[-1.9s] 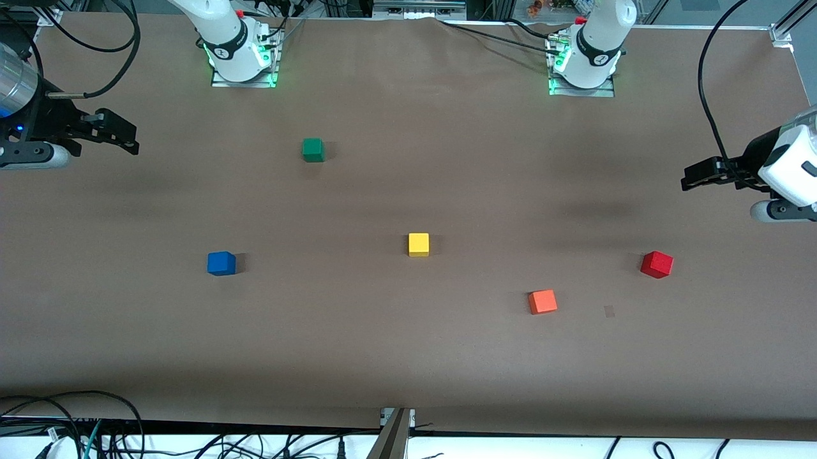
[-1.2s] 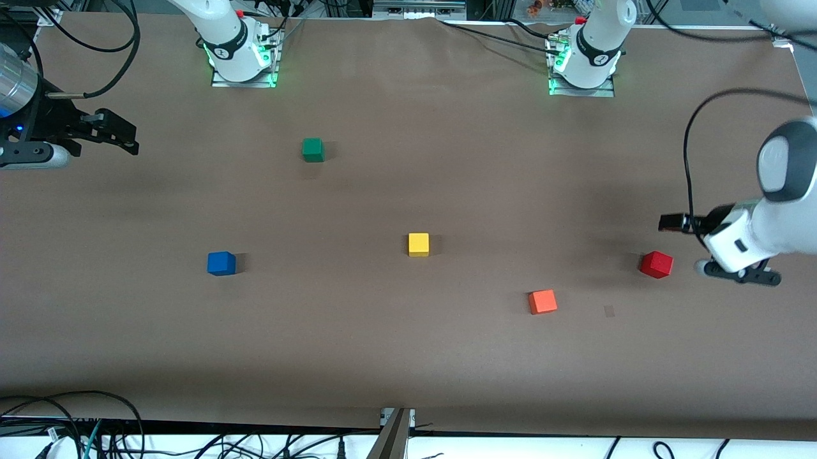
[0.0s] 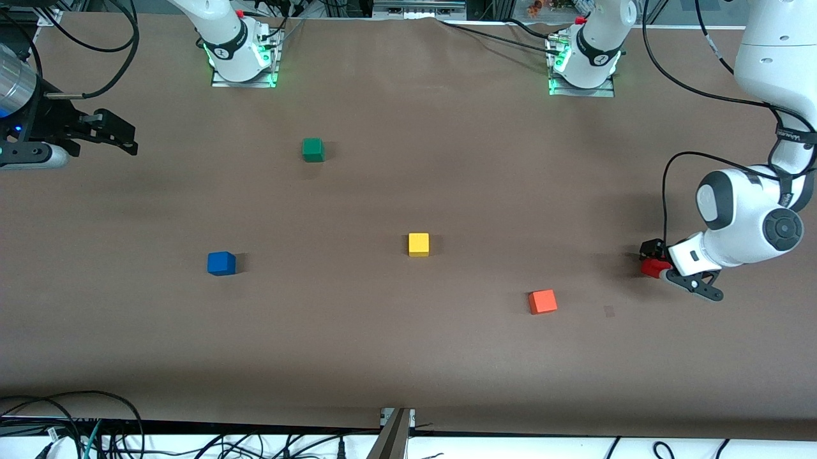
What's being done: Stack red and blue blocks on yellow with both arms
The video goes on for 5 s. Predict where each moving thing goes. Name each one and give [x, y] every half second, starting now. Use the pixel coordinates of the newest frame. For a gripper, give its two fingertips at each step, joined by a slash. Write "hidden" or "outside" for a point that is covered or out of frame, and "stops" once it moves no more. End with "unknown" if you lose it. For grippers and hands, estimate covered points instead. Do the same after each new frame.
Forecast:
red block: [656, 264] [654, 265] [649, 269] [611, 282] [502, 265] [445, 247] [434, 239] [427, 232] [425, 234] stops
robot's left gripper: [643, 258]/[676, 272] [643, 254]/[672, 267] [647, 261]/[666, 270] [605, 275]/[626, 283] [494, 259]/[516, 263] [430, 244]/[450, 246] [420, 238]/[441, 239] [412, 233]/[433, 233] stops
robot's right gripper: [80, 151]/[133, 150] [80, 151]/[133, 150] [80, 151]/[133, 150] [76, 157]/[129, 157] [117, 197]/[163, 195] [171, 253]/[210, 249] [195, 262]/[229, 258] [203, 260]/[234, 257] [211, 261]/[230, 259] [205, 266]/[225, 264] [217, 263]/[238, 261]

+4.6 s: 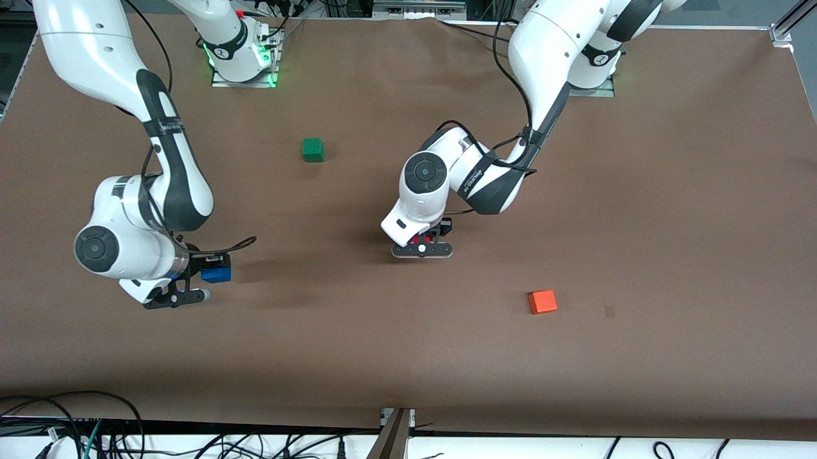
blue block: [216, 270] [237, 267] [254, 265] [259, 264] [319, 249] [388, 233] [412, 230] stops
robot's left gripper: [408, 236]/[429, 236] [408, 235]/[428, 235] [406, 234]/[427, 234] [407, 241]/[442, 239] [478, 263]/[521, 261] [650, 258]/[701, 257] [714, 206]/[767, 204] [708, 203]/[759, 201] stops
robot's right gripper: [204, 267]/[224, 264] [220, 263]/[241, 261] [245, 259]/[266, 258] [247, 258]/[269, 258] [305, 243]/[327, 245] [392, 223]/[414, 225] [402, 229]/[423, 231] [406, 228]/[427, 230] [403, 227]/[424, 229] [402, 226]/[425, 228] [377, 228]/[415, 234]

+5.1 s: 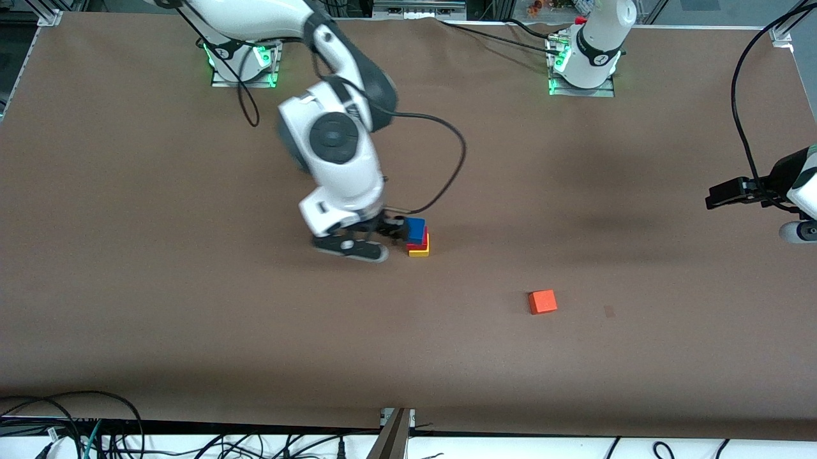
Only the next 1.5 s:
robot's right gripper: [354, 233]/[395, 241] [207, 234]/[249, 249] [113, 196]/[156, 208] [86, 158]/[131, 165]

